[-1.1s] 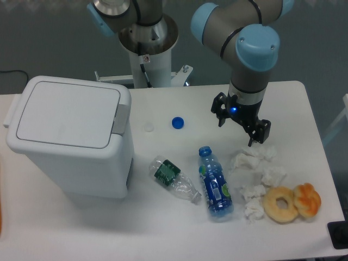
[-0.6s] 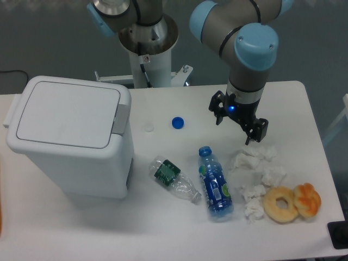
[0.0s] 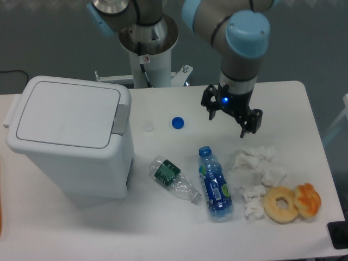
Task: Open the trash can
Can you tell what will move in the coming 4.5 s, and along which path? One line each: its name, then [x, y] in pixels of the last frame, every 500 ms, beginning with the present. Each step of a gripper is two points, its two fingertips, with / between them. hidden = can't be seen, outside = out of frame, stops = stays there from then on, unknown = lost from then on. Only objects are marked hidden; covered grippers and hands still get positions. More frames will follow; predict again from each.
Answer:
white trash can lid: [69, 115] [69, 115] [69, 115] [69, 115] [69, 115] [69, 115] [56, 107] [33, 92] [21, 86] [20, 86]
gripper: [244, 134]/[215, 118] [210, 120]/[187, 108] [163, 119]/[163, 119] [134, 120]/[134, 120] [121, 117]/[121, 117] [122, 119]/[122, 119] [124, 121]/[124, 121] [125, 122]/[125, 122] [132, 123]/[124, 119] [193, 118]/[155, 106]

